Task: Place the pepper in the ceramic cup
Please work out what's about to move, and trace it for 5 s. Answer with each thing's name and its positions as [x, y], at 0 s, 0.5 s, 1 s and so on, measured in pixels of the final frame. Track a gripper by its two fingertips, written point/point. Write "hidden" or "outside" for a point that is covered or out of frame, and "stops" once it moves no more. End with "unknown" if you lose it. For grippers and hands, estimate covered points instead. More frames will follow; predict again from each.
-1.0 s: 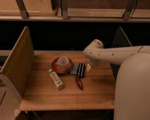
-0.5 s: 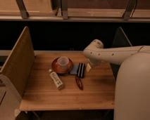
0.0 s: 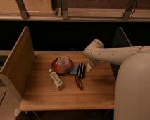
robot's right gripper: [89, 71]/[101, 64] [89, 71]/[101, 64] [88, 71]/[101, 64] [82, 67]/[96, 66] [78, 64]/[92, 67] [79, 71]/[93, 69] [73, 77]/[87, 73] [71, 80]/[85, 77] [69, 82]/[82, 79] [68, 84]/[81, 82] [72, 85]/[78, 84]

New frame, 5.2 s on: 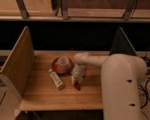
dark red pepper: [77, 83] [79, 79] [81, 74] [82, 70] [82, 66] [73, 61] [65, 56] [58, 56] stops
robot's right gripper: [73, 85]/[76, 84] [74, 82]/[75, 82] [81, 74]/[81, 74] [82, 67]/[83, 67] [82, 67]/[82, 67] [76, 59]/[77, 59] [64, 57]/[64, 56] [58, 57]/[59, 56] [59, 56]/[60, 56] [58, 57]/[60, 55] [56, 60]/[62, 53]

